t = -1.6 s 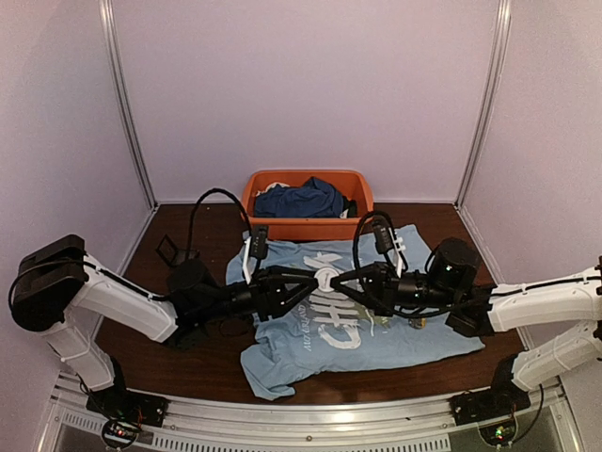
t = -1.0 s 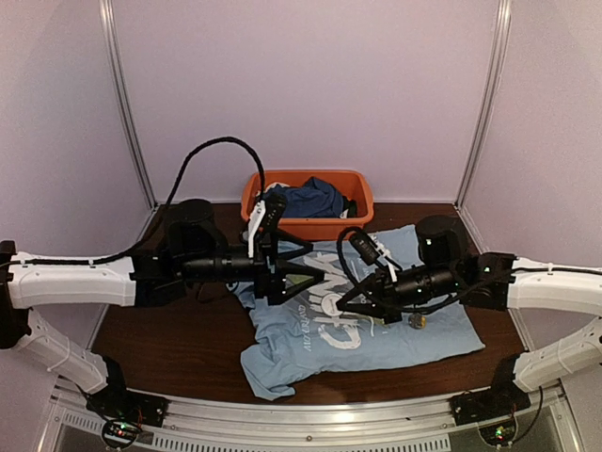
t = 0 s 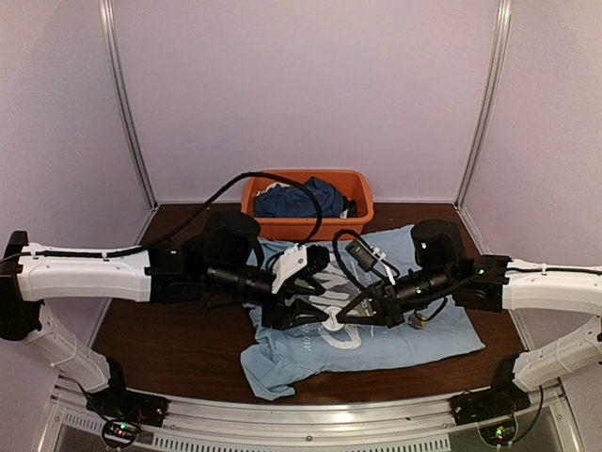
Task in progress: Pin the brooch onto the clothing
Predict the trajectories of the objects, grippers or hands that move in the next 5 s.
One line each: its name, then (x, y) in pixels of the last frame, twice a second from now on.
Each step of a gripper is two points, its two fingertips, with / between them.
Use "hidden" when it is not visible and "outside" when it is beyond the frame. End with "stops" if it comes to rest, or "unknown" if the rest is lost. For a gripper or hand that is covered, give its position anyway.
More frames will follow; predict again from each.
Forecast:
round white brooch: (332, 319) (332, 320) (331, 320) (345, 303) (357, 291) (360, 288) (344, 294) (325, 296) (317, 299) (314, 309) (311, 316)
robot's left gripper: (324, 293)/(327, 318) (330, 304)/(332, 320) (331, 285)/(336, 308) (286, 277)/(309, 310) (281, 310)/(297, 333) (277, 320)/(285, 331) (284, 319)/(284, 319) (290, 309)/(290, 310) (291, 308)/(291, 308) (292, 308)/(292, 308) (294, 312)/(294, 312)
robot's right gripper: (338, 318)/(338, 318) (338, 320)/(338, 320) (338, 320)/(338, 320) (353, 294)/(353, 294) (369, 284)/(369, 284) (363, 290)/(363, 290) (346, 295)/(346, 295) (321, 299)/(321, 299) (321, 299)/(321, 299) (317, 315)/(317, 315) (315, 317)/(315, 317)

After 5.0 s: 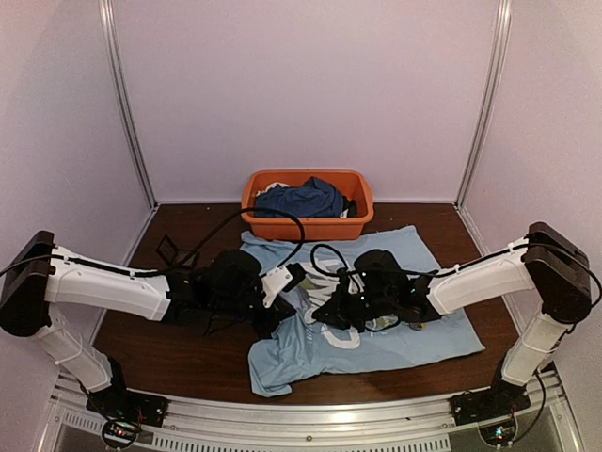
round white brooch: (311, 315) (311, 319) (310, 321) (310, 318) (313, 318) (314, 319) (313, 326) (312, 332) (325, 334) (337, 334) (335, 325)
robot's left gripper: (294, 312)/(294, 312) (293, 313)/(294, 313) (297, 314)/(297, 314) (299, 316)/(300, 317) (299, 317)/(300, 317) (300, 317)/(300, 317) (300, 318)/(300, 318) (300, 318)/(300, 318) (299, 319)/(299, 319) (283, 332)/(283, 332) (285, 322)/(296, 341)
robot's right gripper: (314, 316)/(314, 316) (313, 318)/(313, 318) (314, 323)/(314, 323) (313, 321)/(313, 321) (317, 319)/(317, 319) (318, 320)/(318, 320) (311, 322)/(311, 322) (313, 333)/(313, 333) (315, 335)/(315, 335) (341, 333)/(341, 333) (340, 325)/(340, 325)

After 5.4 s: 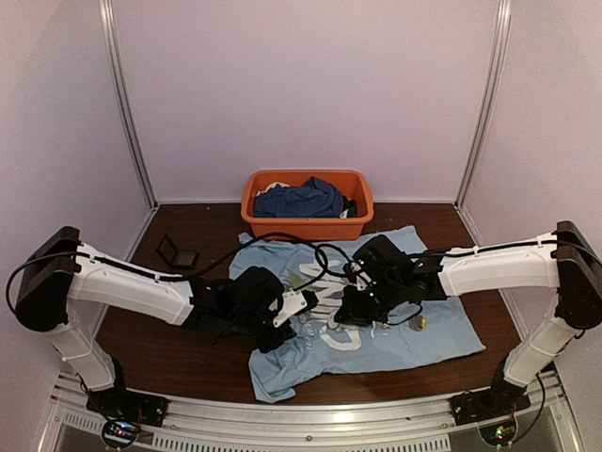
round white brooch: (333, 320) (327, 321) (317, 323) (313, 331) (312, 344) (309, 340) (309, 330) stops
robot's left gripper: (288, 324)/(294, 335) (289, 328)/(292, 335) (293, 330)/(293, 330) (297, 328)/(297, 329) (295, 324)/(295, 324) (296, 324)/(296, 324) (297, 326)/(297, 327) (299, 330)/(299, 330) (299, 334)/(300, 335) stops
robot's right gripper: (337, 319)/(337, 319) (333, 321)/(333, 321) (325, 323)/(325, 323) (316, 328)/(316, 328) (317, 344)/(317, 344) (315, 339)/(315, 339) (314, 330)/(314, 330) stops

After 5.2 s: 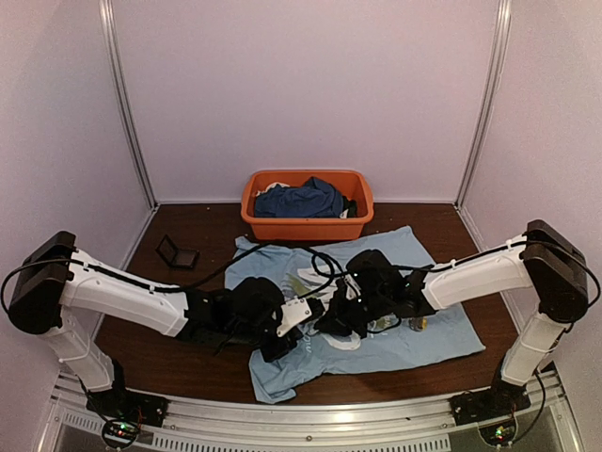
round white brooch: (312, 329) (313, 326) (311, 330) (309, 335) (308, 337) (309, 340) (313, 345) stops
robot's left gripper: (301, 336)/(301, 337) (301, 336)/(301, 337) (302, 336)/(302, 336) (301, 333)/(301, 334) (300, 332)/(300, 333) (300, 333)/(300, 334) (295, 327)/(300, 339) (291, 333)/(294, 340) (291, 338)/(291, 338) (289, 339)/(289, 340) (287, 340)/(287, 341)
robot's right gripper: (317, 328)/(317, 328) (317, 323)/(317, 323) (316, 322)/(316, 322) (313, 332)/(313, 332) (310, 337)/(310, 337) (311, 341)/(311, 341) (317, 344)/(317, 344) (316, 343)/(316, 343) (317, 344)/(317, 344) (316, 346)/(316, 346) (314, 348)/(314, 348)

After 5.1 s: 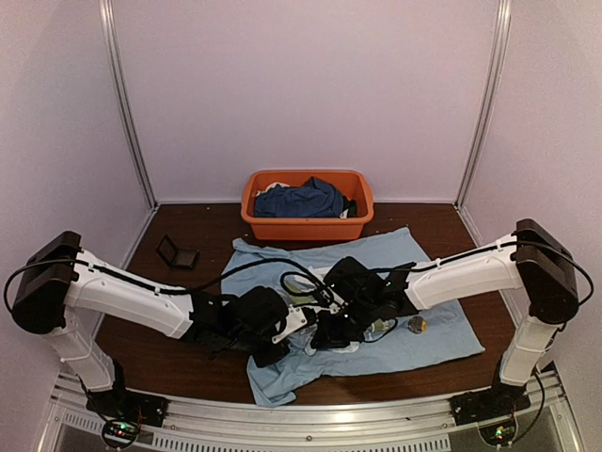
round white brooch: (310, 348) (300, 347) (294, 349) (284, 354) (287, 346) (293, 334) (297, 330) (301, 328) (305, 326) stops
light blue printed T-shirt: (345, 313) (341, 316) (338, 319) (335, 322) (337, 321) stops
robot's left gripper: (286, 341)/(286, 341) (284, 341)/(284, 341) (284, 340)/(284, 341) (286, 337)/(286, 337) (290, 330)/(291, 330) (295, 319)/(295, 320) (283, 304)/(298, 325) (269, 286)/(290, 318) (271, 287)/(290, 318) (286, 294)/(294, 326) (298, 301)/(300, 328)
robot's right gripper: (312, 348)/(312, 348) (301, 347)/(301, 347) (297, 347)/(297, 347) (285, 354)/(285, 354) (285, 349)/(285, 349) (299, 330)/(299, 330) (304, 334)/(304, 334) (308, 321)/(308, 321) (309, 324)/(309, 324) (311, 328)/(311, 328) (311, 329)/(311, 329)

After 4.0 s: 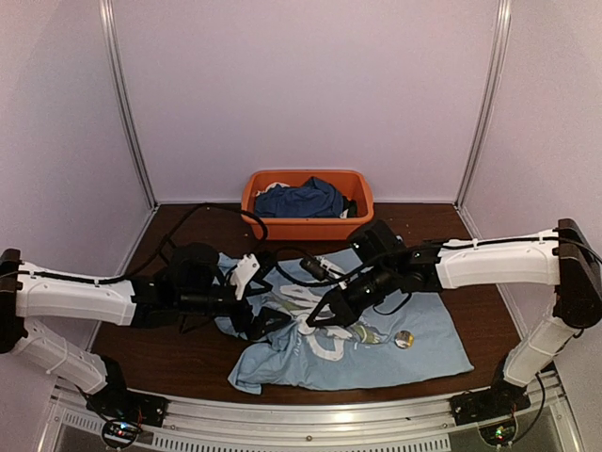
round white brooch: (306, 326) (307, 327) (308, 329) (309, 330) (309, 331) (310, 332) (312, 333) (313, 334) (315, 330) (316, 323) (317, 317)
robot's left gripper: (271, 288)/(289, 319) (287, 295)/(295, 326) (298, 301)/(300, 328) (301, 303)/(302, 324) (302, 306)/(302, 326) (302, 309)/(301, 329) (304, 313)/(303, 331) (308, 317)/(306, 330) (309, 321)/(308, 329) (309, 324)/(309, 325) (309, 315)/(310, 316)
robot's right gripper: (309, 324)/(309, 324) (311, 328)/(311, 328) (311, 330)/(311, 330) (311, 329)/(311, 329) (312, 329)/(312, 329) (312, 329)/(312, 329) (312, 330)/(312, 330) (314, 331)/(314, 331) (315, 330)/(315, 330) (317, 326)/(317, 326) (306, 296)/(317, 285)

